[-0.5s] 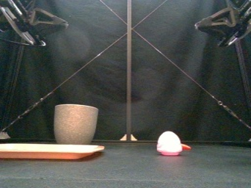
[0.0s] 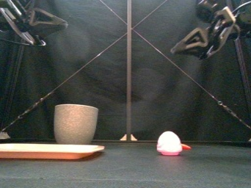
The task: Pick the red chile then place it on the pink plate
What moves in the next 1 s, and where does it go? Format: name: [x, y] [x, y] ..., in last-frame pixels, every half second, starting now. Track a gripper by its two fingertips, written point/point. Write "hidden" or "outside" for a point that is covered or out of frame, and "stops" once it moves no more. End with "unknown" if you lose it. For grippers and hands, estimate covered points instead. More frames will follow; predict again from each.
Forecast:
right gripper: [171, 51]/[173, 53] [165, 107]/[164, 107] [167, 126]/[165, 128]

